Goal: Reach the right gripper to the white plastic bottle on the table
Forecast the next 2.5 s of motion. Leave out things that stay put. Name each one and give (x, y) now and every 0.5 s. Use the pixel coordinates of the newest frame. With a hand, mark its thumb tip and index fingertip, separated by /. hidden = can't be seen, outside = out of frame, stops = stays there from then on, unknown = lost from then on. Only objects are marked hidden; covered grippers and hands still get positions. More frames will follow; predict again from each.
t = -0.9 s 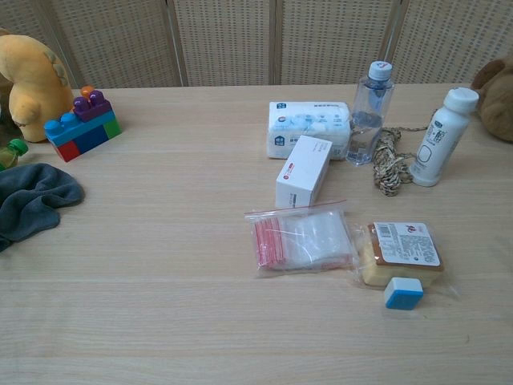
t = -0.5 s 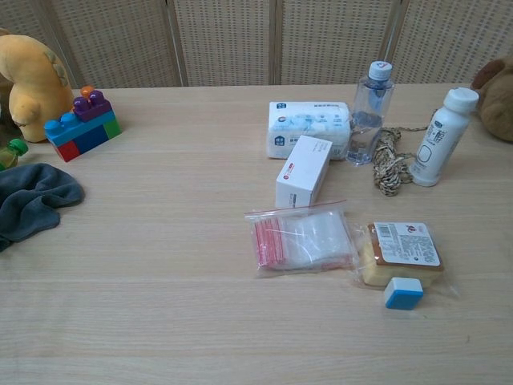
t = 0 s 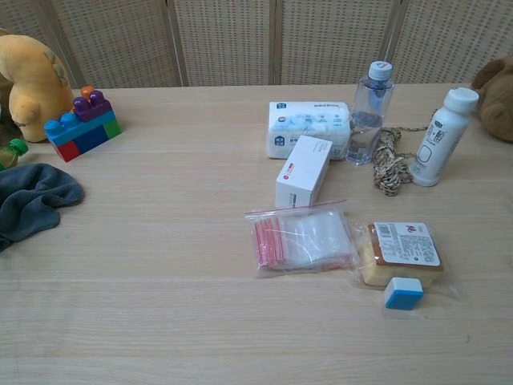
white plastic bottle: (442, 138) (442, 138) (442, 138) (442, 138) (445, 141) (455, 122)
five-fingered robot hand: outside (492, 176)/(505, 117) (448, 161)/(467, 112) (422, 157)/(441, 113) (421, 147)/(439, 117) (428, 124)/(450, 101)

